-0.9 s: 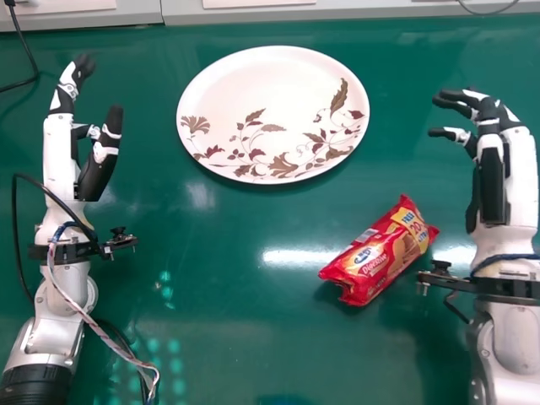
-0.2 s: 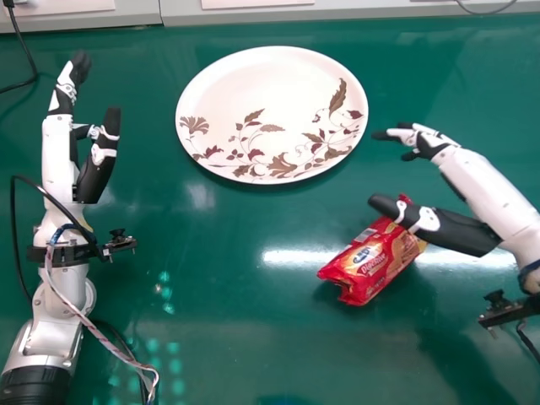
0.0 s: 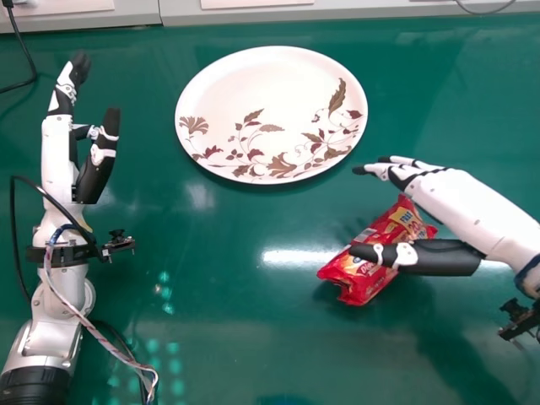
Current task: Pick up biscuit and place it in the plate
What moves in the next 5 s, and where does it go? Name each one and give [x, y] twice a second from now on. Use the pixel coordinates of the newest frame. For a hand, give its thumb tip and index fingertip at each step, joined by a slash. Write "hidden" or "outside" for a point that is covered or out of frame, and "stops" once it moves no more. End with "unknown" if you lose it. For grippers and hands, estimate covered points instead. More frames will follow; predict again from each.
red biscuit packet: [380, 251] [380, 251] [380, 251] [380, 251] [380, 251] [379, 252] [379, 253] [377, 249] [376, 245] [375, 239] [375, 234]
left robot hand: [113, 109]/[83, 54] [113, 111]/[84, 57] [116, 111]/[88, 59] [111, 108]/[85, 59] [110, 106]/[87, 58] [108, 104]/[86, 57] [104, 103]/[84, 56] [99, 101]/[77, 56] [94, 100]/[72, 55] [88, 99]/[67, 54] [83, 98]/[63, 53]
right robot hand: [350, 250]/[354, 170] [347, 280]/[341, 194] [358, 269]/[351, 183] [366, 317]/[343, 225] [375, 319]/[350, 229] [367, 311]/[343, 225] [357, 302]/[335, 221] [351, 296]/[331, 219] [345, 285]/[331, 216] [339, 268]/[339, 213] [334, 251]/[346, 210]

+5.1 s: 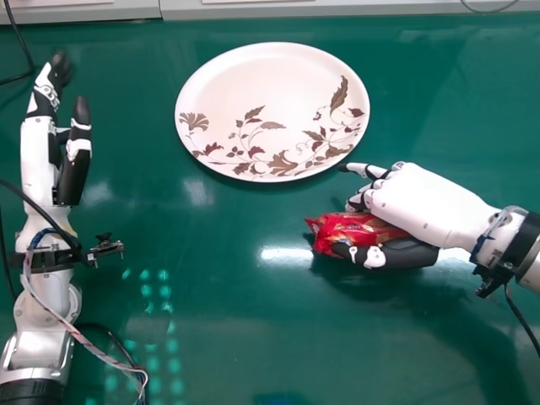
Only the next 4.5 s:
red biscuit packet: [375, 233] [372, 178] [356, 121] [294, 65] [276, 63] [285, 73] [286, 82] [286, 82] [289, 84] [298, 87]
left robot hand: [82, 98]/[62, 53] [87, 100]/[65, 55] [93, 101]/[71, 57] [105, 99]/[84, 55] [111, 97]/[88, 50] [109, 97]/[85, 50] [111, 98]/[87, 50] [118, 100]/[95, 56] [128, 103]/[115, 73] [149, 104]/[152, 103]
right robot hand: [332, 247]/[348, 209] [327, 195]/[348, 148] [309, 136]/[333, 85] [246, 67]/[272, 31] [227, 60]/[255, 30] [247, 70]/[273, 33] [267, 73]/[291, 19] [318, 30]/[349, 0] [410, 30]/[418, 12] [456, 85]/[449, 71]

